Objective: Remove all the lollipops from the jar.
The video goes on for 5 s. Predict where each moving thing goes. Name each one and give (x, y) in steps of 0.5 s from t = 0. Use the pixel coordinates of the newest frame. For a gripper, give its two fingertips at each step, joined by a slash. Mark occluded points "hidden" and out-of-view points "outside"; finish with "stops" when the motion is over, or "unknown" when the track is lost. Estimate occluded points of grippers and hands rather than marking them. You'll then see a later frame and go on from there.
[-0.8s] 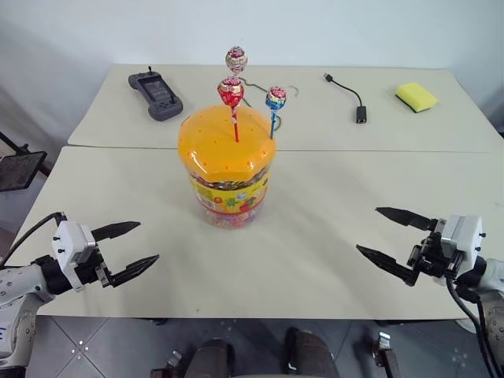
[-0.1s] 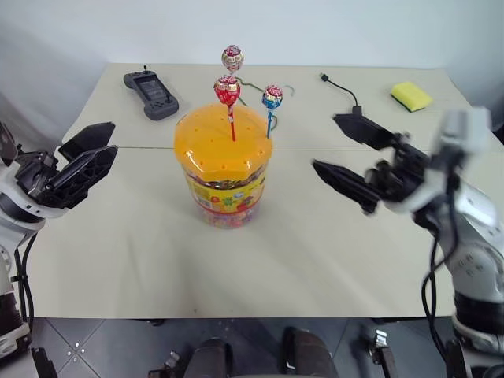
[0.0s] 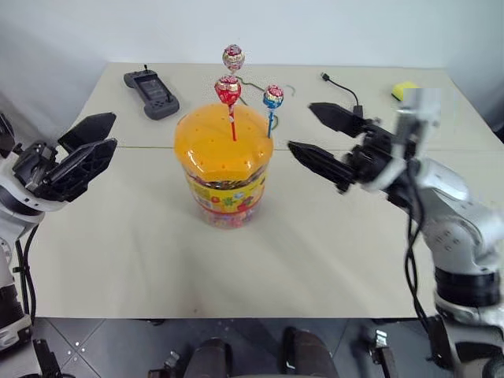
blue lollipop: (272, 106) (318, 138) (364, 170) (392, 224) (387, 235) (382, 247) (380, 251) (380, 251) (380, 251) (380, 251) (385, 254)
white and pink lollipop: (233, 71) (237, 72) (242, 73) (239, 75) (237, 74) (235, 74) (232, 63) (309, 101) (378, 189) (391, 220) (398, 225)
left gripper: (116, 115)/(117, 141) (131, 149)/(134, 181) (147, 183)/(150, 222) (153, 198)/(154, 238) (145, 172)/(148, 206) (136, 146)/(142, 174) (133, 132)/(139, 158) (152, 169)/(154, 208) (176, 207)/(177, 256) (182, 208)/(187, 257) (129, 143)/(142, 174)
right gripper: (309, 106)/(287, 144) (339, 142)/(326, 165) (368, 178)/(364, 187) (373, 205)/(371, 212) (317, 154)/(311, 171) (260, 103)/(251, 131) (234, 78)/(228, 94) (309, 117)/(307, 121) (382, 196)/(381, 200) (390, 200)/(380, 224) (265, 97)/(257, 133)

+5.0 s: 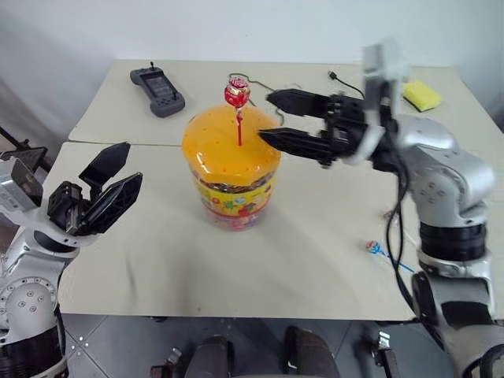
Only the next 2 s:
red lollipop: (238, 102) (276, 51) (370, 16) (406, 127) (437, 207)
left gripper: (129, 143)/(142, 174) (146, 146)/(154, 185) (166, 166)/(169, 217) (178, 182)/(180, 230) (182, 191)/(188, 234)
right gripper: (265, 97)/(257, 133) (277, 44)/(272, 64) (343, 35)/(339, 40) (397, 141)/(387, 152) (441, 207)/(421, 230)

